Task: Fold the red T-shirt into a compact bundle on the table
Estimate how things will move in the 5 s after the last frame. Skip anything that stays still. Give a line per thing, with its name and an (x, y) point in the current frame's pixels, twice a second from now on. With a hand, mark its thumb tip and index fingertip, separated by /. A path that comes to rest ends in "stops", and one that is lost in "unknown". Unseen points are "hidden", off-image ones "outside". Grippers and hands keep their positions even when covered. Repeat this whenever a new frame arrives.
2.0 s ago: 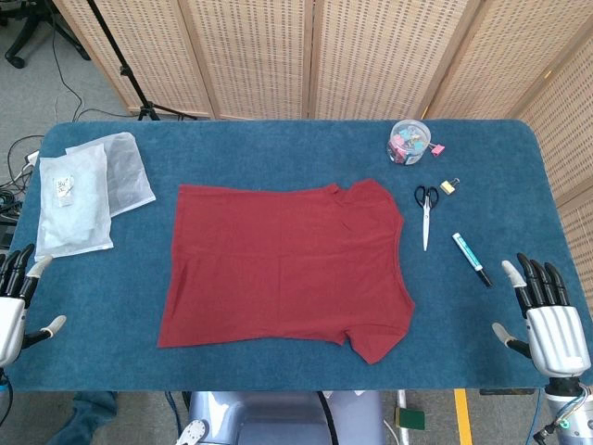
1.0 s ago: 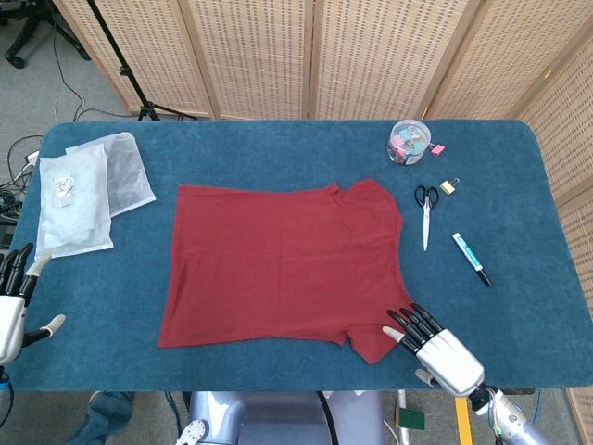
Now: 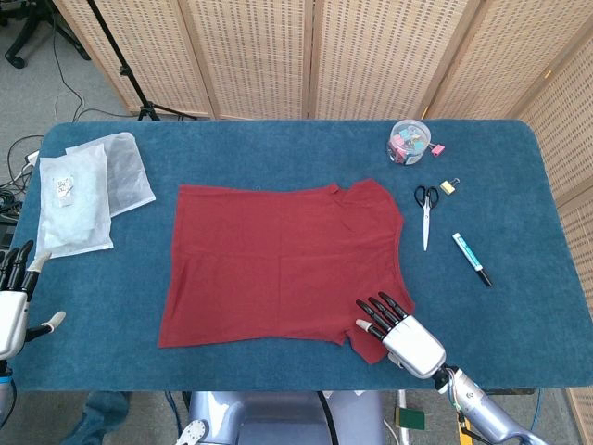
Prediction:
left robot hand: (64, 313)/(49, 252) (65, 312)/(50, 251) (65, 312)/(51, 251) (97, 333)/(101, 286) (132, 349)/(138, 318) (152, 351)/(157, 329) (159, 348)/(165, 327) (164, 344)/(169, 323) (167, 337)/(174, 319) (167, 338)/(175, 323) (167, 338)/(172, 326)
right robot hand: (388, 355)/(357, 322) (379, 347)/(352, 320) (372, 343)/(356, 326) (370, 344)/(357, 334) (371, 343)/(358, 333) (372, 342)/(359, 332) (373, 340)/(360, 330) stops

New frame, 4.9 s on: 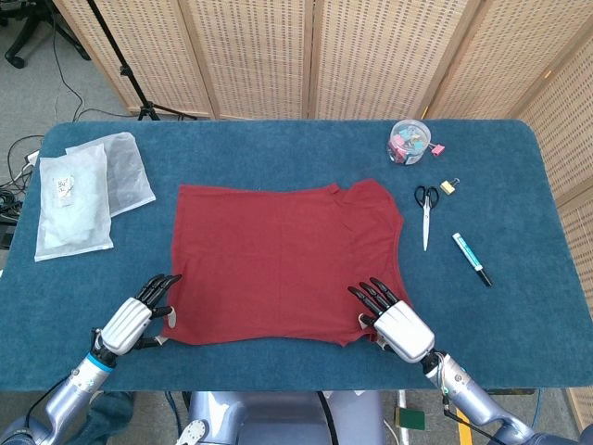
red T-shirt: (287, 265) (287, 265) (287, 267) (287, 294) (288, 321) (290, 343) (291, 346) (292, 325) (296, 312) (296, 306) (296, 304)
left robot hand: (167, 338)/(172, 326) (167, 338)/(172, 326) (158, 346)/(164, 334) (149, 372)/(156, 360) (142, 397)/(149, 385) (136, 419)/(143, 408) (137, 414)/(143, 403) (150, 365)/(155, 354) (164, 315)/(168, 304) (172, 291)/(176, 280) (178, 283)/(181, 271)
right robot hand: (376, 337)/(363, 328) (376, 338)/(363, 328) (382, 350)/(369, 339) (384, 384)/(369, 375) (389, 419)/(373, 411) (398, 443)/(382, 438) (405, 439)/(389, 431) (399, 383)/(385, 370) (391, 324)/(381, 312) (387, 297)/(379, 285) (387, 286)/(379, 275)

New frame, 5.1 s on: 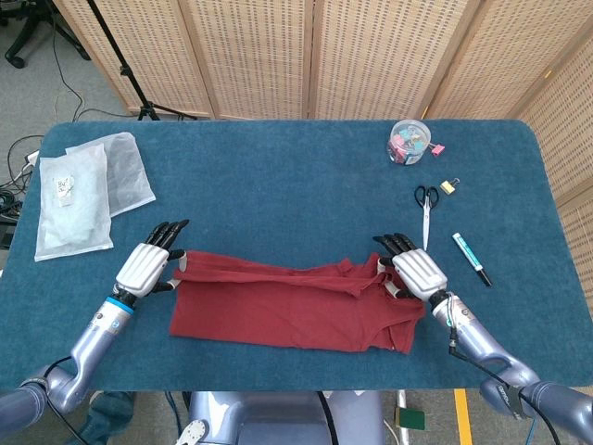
red T-shirt: (296, 304) (296, 302) (296, 301) (296, 301) (296, 301) (296, 301) (296, 301) (296, 301) (296, 302) (292, 300) (270, 292)
left robot hand: (179, 281)/(183, 270) (184, 275)/(187, 266) (181, 261)/(192, 229) (181, 271)/(185, 218) (181, 265)/(189, 221) (185, 261)/(192, 234) (189, 265)/(196, 245) (190, 266)/(195, 251) (191, 266)/(194, 257) (187, 263)/(189, 253) (160, 253)/(162, 244)
right robot hand: (386, 284)/(379, 273) (391, 280)/(379, 261) (401, 288)/(387, 232) (417, 298)/(405, 237) (447, 319)/(441, 254) (459, 329)/(457, 264) stops

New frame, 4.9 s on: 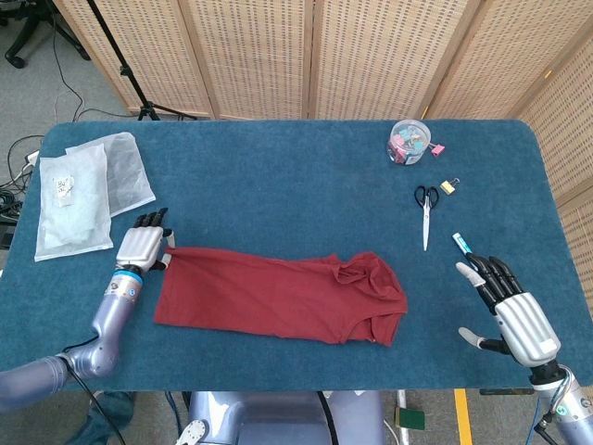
red T-shirt: (279, 295) (233, 281) (183, 269) (170, 267) (180, 267) (199, 267) (216, 268) (224, 267) stops
left robot hand: (170, 256)/(172, 247) (120, 243)/(121, 234) (68, 232)/(68, 222) (58, 231)/(58, 222) (99, 234)/(96, 224) (165, 235)/(170, 223) (199, 237)/(204, 227) (226, 237)/(231, 228) (243, 239)/(247, 230) (255, 249)/(263, 212) (240, 244)/(247, 189)

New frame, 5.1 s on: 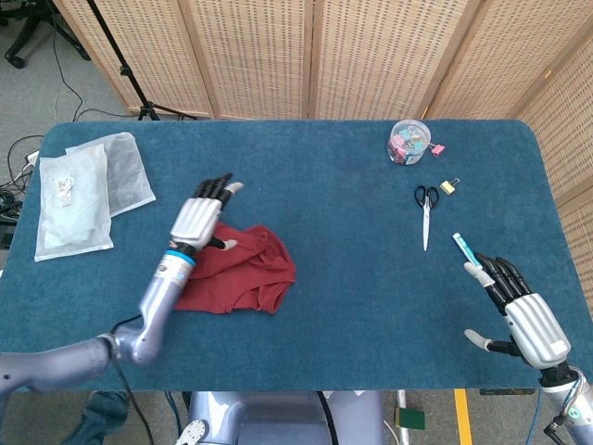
left robot hand: (235, 242)/(242, 184) (176, 226)/(182, 185) (170, 230)/(182, 197) (187, 239)/(203, 213) (192, 237)/(205, 222) (193, 238)/(200, 230) (196, 234)/(204, 228) (217, 256)/(227, 254) (236, 281)/(246, 281) (234, 297)/(244, 297) (232, 305)/(242, 306)
right robot hand: (466, 331)/(465, 264) (460, 332)/(456, 267) (458, 330)/(453, 265) (459, 330)/(454, 264) (459, 329)/(456, 263) (459, 330)/(456, 264) (458, 331)/(455, 265) (458, 332)/(454, 267) stops

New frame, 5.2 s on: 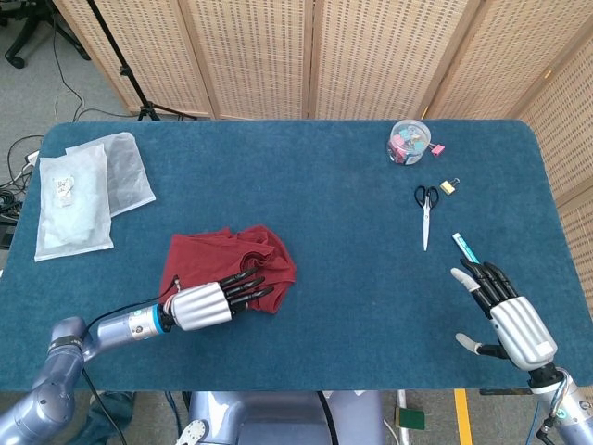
left robot hand: (233, 308)/(244, 309) (236, 316)/(246, 318) (238, 311)/(264, 305) (232, 288)/(265, 263) (239, 271)/(270, 241) (258, 264)/(289, 238) (270, 267)/(300, 239) (272, 261)/(301, 231) (259, 253)/(288, 217) (205, 244)/(217, 196) (102, 268)/(86, 207)
right robot hand: (457, 335)/(452, 270) (457, 335)/(452, 270) (457, 335)/(452, 270) (457, 336)/(452, 270) (458, 335)/(453, 270) (460, 335)/(456, 269) (460, 335)/(456, 269) (461, 336)/(456, 270) (461, 336)/(456, 270) (462, 333)/(461, 266) (470, 323)/(476, 257)

